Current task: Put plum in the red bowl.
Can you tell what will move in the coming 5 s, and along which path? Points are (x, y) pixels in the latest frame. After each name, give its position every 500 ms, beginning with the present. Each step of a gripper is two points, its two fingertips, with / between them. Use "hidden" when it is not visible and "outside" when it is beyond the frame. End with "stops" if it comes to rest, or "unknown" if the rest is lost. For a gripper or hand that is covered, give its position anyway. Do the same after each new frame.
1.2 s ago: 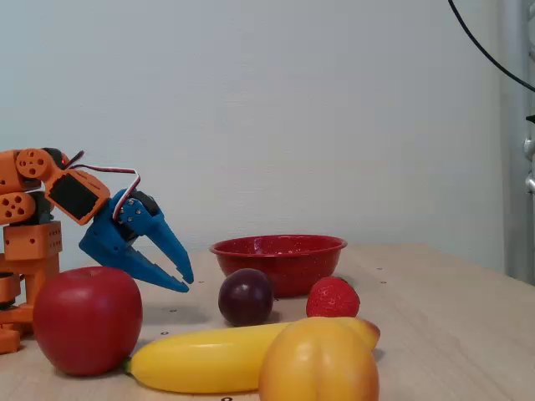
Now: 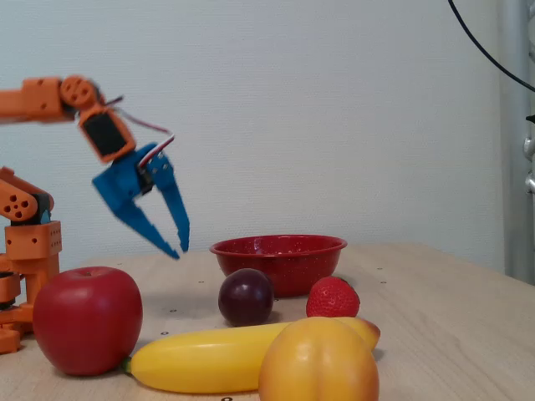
dark purple plum: (246, 297) (246, 297) (246, 297) (247, 297) (249, 297) (252, 297) (255, 297) (254, 297) (254, 297) (256, 289) (260, 271)
blue robot gripper: (177, 257)/(185, 251) (189, 251)/(235, 235) (203, 259)/(284, 234) (215, 291)/(314, 260) (218, 312)/(318, 283) (222, 317)/(322, 283) (226, 322)/(326, 283) (219, 320)/(316, 287) (220, 319)/(313, 292) (222, 311)/(307, 293) (228, 292)/(305, 279)

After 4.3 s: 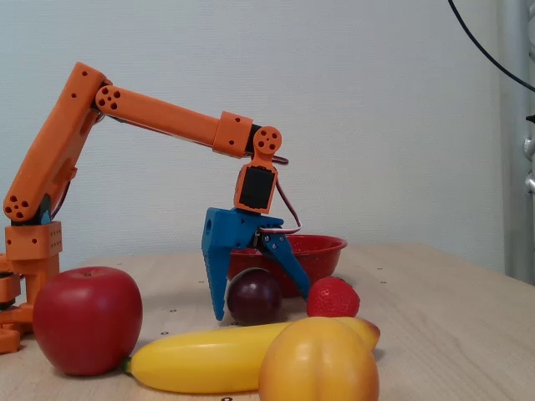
dark purple plum: (254, 297) (258, 278) (262, 260) (267, 221) (266, 128) (252, 173) (273, 236) (285, 249) (297, 261) stops
blue robot gripper: (220, 319)/(308, 298) (226, 300)/(306, 285) (231, 280)/(303, 271) (240, 242)/(303, 231) (252, 160)/(302, 124) (244, 201)/(276, 167) (255, 257)/(287, 232) (241, 251)/(260, 232) (227, 244)/(234, 233) (221, 251)/(223, 241) (194, 282)/(198, 273)

